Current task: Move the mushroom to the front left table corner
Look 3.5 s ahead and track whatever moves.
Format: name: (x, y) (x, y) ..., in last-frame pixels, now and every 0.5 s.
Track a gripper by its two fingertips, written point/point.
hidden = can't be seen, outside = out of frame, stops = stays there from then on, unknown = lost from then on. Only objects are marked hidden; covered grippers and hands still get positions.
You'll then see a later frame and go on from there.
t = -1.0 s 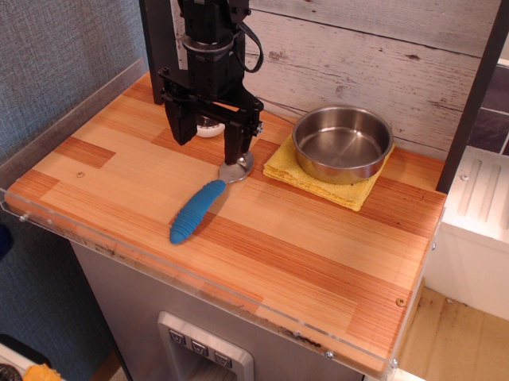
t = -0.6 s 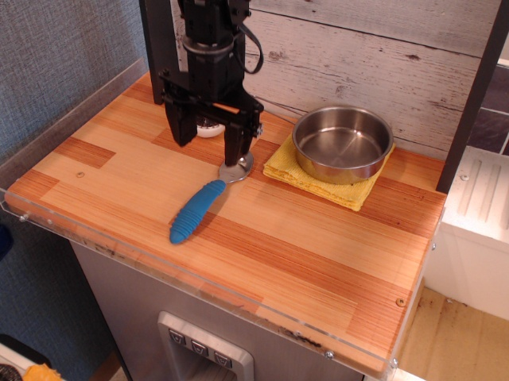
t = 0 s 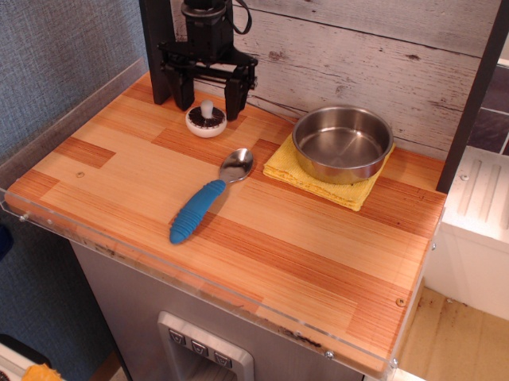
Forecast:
white and brown toy mushroom: (206, 121) (206, 121) (207, 122) (175, 137) (122, 160) (104, 167) (87, 174) (73, 179)
black robot gripper: (185, 109)/(231, 120) (187, 111)/(229, 120) (194, 117)/(218, 122) (165, 135)/(183, 137) (111, 161)/(131, 160) (86, 158)/(118, 158) (60, 155)/(106, 156) (40, 152)/(95, 155)

